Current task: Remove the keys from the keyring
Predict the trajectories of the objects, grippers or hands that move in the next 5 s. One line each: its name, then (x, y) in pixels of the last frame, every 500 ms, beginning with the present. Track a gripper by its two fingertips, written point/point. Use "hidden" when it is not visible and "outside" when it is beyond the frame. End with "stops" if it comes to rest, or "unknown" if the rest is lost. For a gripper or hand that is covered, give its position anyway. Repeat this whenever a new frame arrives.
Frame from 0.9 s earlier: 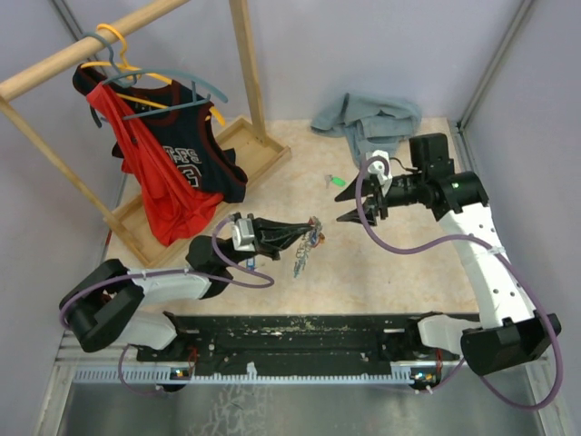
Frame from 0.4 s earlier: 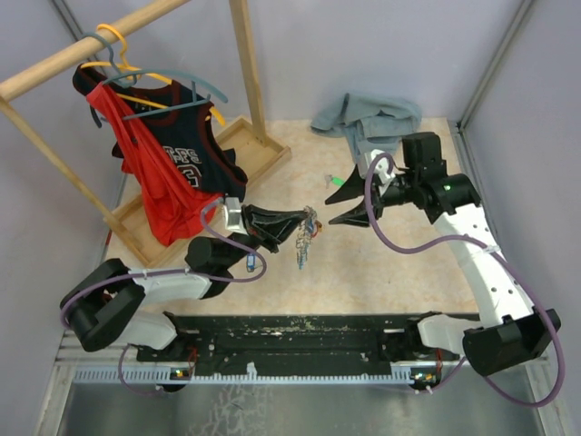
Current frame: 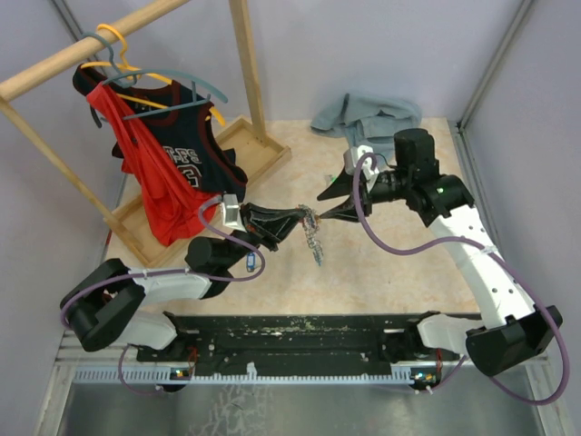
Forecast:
large metal keyring with blue handle: (311, 234) (318, 233) (314, 235) (306, 236) (302, 235) (308, 236) (311, 237) (306, 233) (298, 230) (292, 225) (301, 208)
key with red tag: (315, 221) hidden hidden (316, 226) (315, 226) (310, 226) (297, 224) (284, 230) hidden hidden (257, 233)
key with blue head: hidden hidden hidden (310, 225) (310, 225) hidden hidden hidden hidden (343, 190) (342, 188)
robot's left gripper: (305, 211)/(305, 211) (305, 211)/(305, 211) (305, 211)/(305, 211) (305, 211)/(305, 211) (305, 211)/(305, 211) (305, 211)/(305, 211) (304, 210)/(304, 210) (289, 210)/(289, 210) (271, 210)/(271, 210) (276, 209)/(276, 209) (283, 188)/(283, 188)
robot's right gripper: (319, 215)/(317, 199) (313, 214)/(312, 201) (313, 215)/(312, 202) (316, 212)/(315, 200) (313, 214)/(312, 208) (312, 213)/(312, 213) (312, 218)/(312, 217) (320, 215)/(320, 214) (337, 204)/(337, 204) (342, 183)/(344, 182) (350, 167)/(372, 151)

